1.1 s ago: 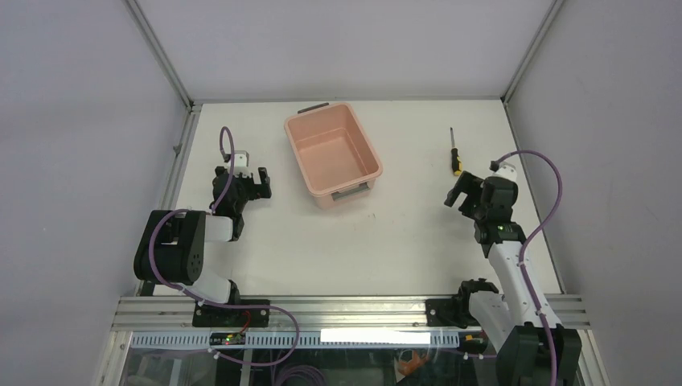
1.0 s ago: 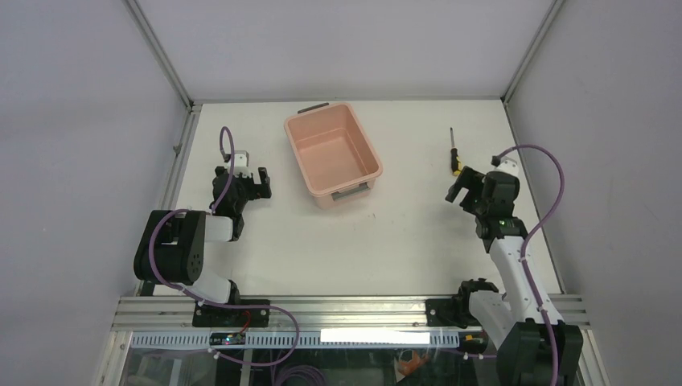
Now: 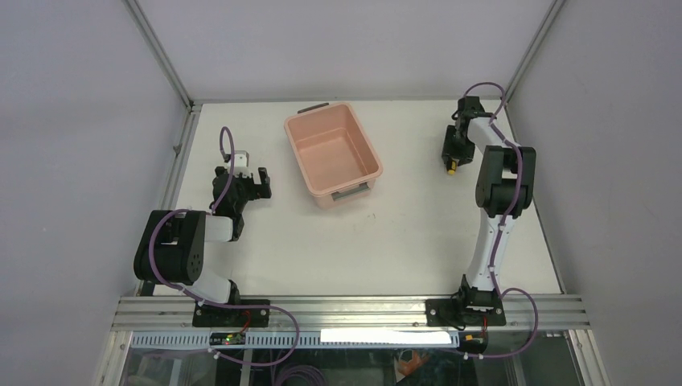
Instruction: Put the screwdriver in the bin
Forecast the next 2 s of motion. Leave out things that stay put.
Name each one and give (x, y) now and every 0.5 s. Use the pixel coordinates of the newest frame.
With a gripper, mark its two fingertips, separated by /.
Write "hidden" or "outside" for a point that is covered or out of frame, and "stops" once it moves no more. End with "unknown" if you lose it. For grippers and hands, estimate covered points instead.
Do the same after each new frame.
black and yellow screwdriver: (454, 151) (453, 134) (355, 139) (338, 158) (337, 163)
right gripper: (448, 164)/(458, 165) (447, 146)/(455, 147) (354, 152)/(361, 149) (333, 173)/(346, 171) (341, 146)/(358, 145)

